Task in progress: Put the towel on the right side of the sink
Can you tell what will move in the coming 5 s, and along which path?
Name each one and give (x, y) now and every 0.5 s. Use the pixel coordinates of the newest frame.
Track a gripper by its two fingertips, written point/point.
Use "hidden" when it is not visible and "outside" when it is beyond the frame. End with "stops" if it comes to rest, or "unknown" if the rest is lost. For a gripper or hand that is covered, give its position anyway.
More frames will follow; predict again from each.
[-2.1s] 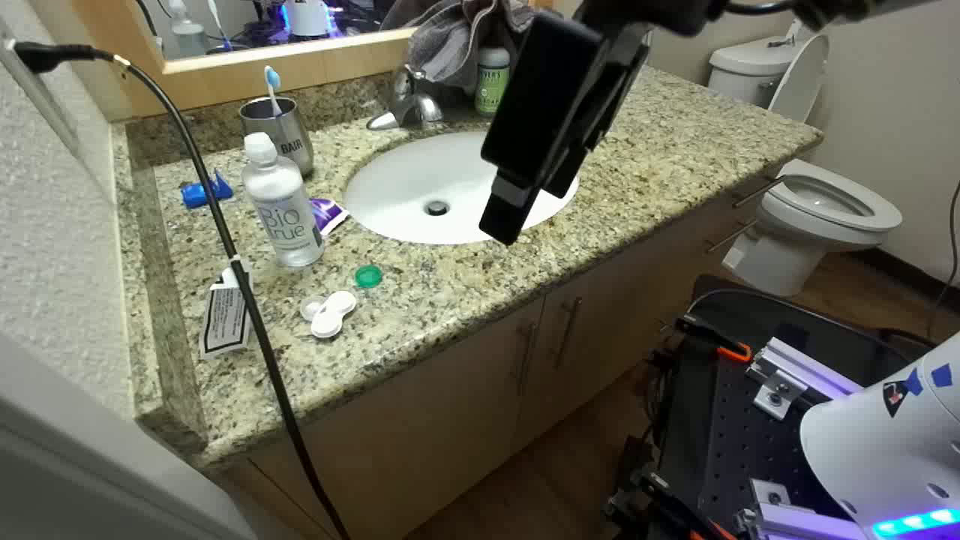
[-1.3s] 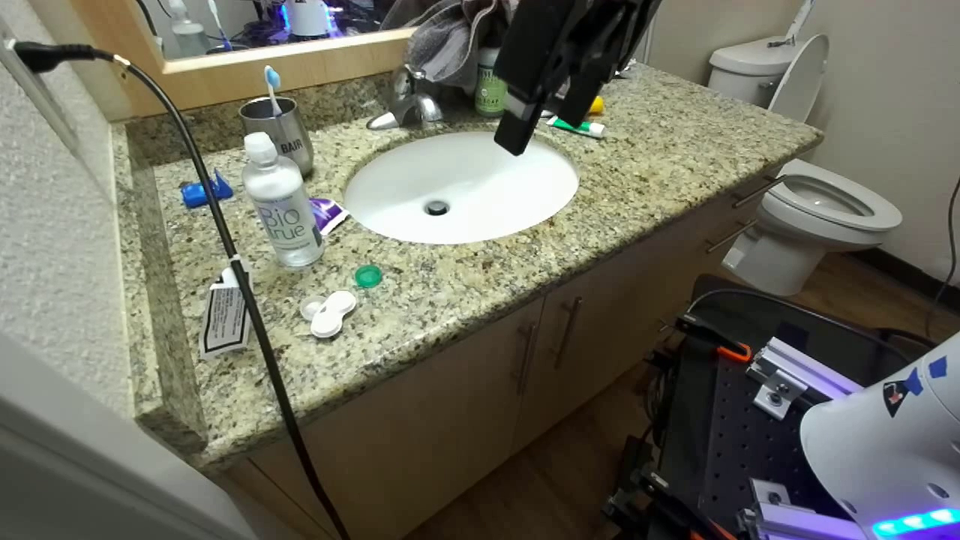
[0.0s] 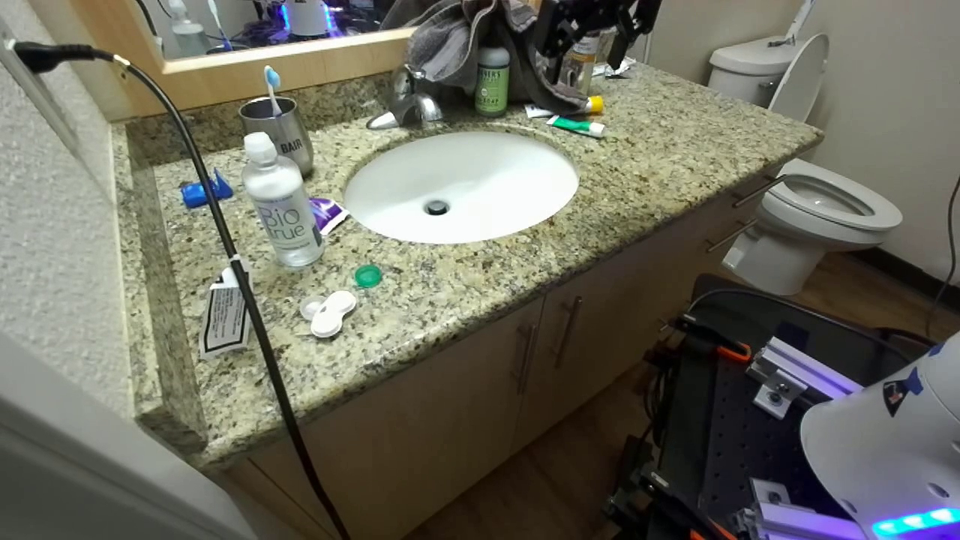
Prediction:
black robot gripper: (550, 81)/(614, 67) (523, 33)/(596, 25) (519, 25)/(585, 25) outside outside outside outside outside outside outside outside

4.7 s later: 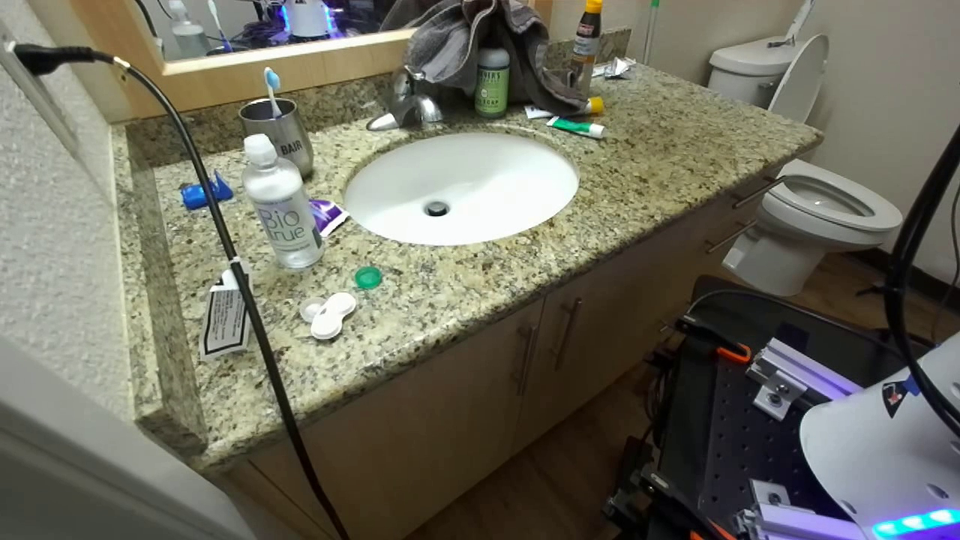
gray-brown towel: (489, 44) (489, 44) (489, 44) (489, 44) (490, 44) (492, 44) (494, 41) (499, 26) (507, 10) (518, 2) (535, 4)

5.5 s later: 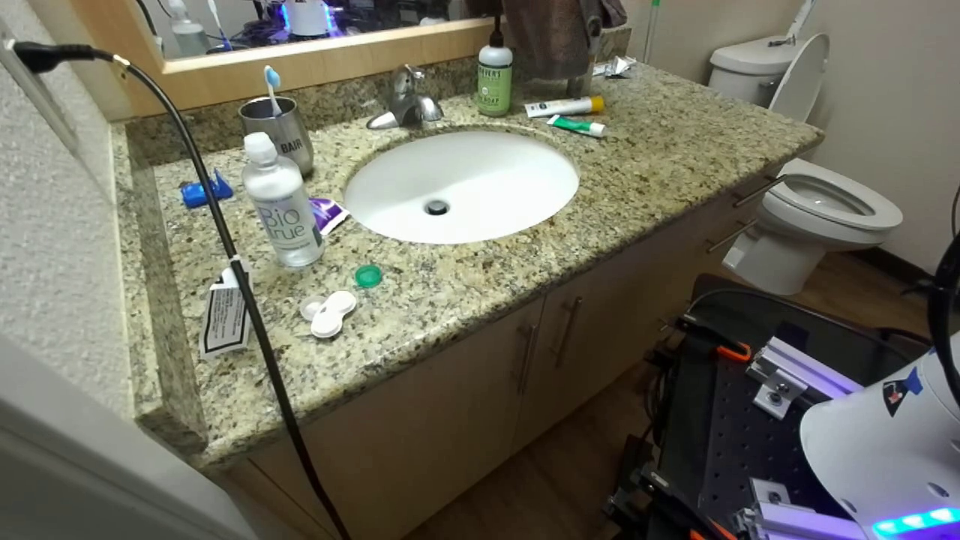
gray-brown towel: (555, 12) (558, 16) (562, 20) (560, 28) (567, 31) (578, 31) (586, 31) (591, 31) (597, 31) (632, 35) (678, 43)

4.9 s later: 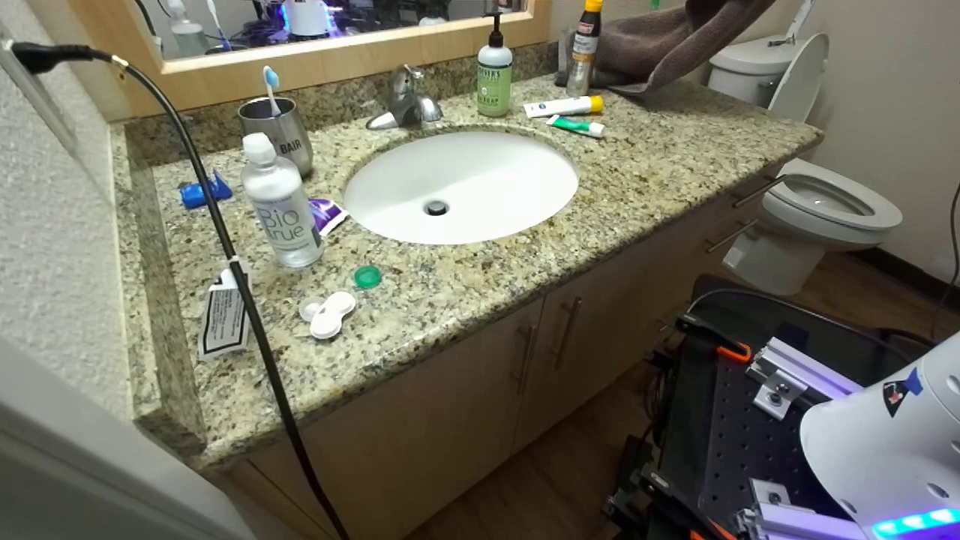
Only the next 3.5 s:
gray-brown towel: (666, 39) (699, 49) (706, 52) (705, 52) (693, 54) (679, 66) (691, 78) (689, 81)

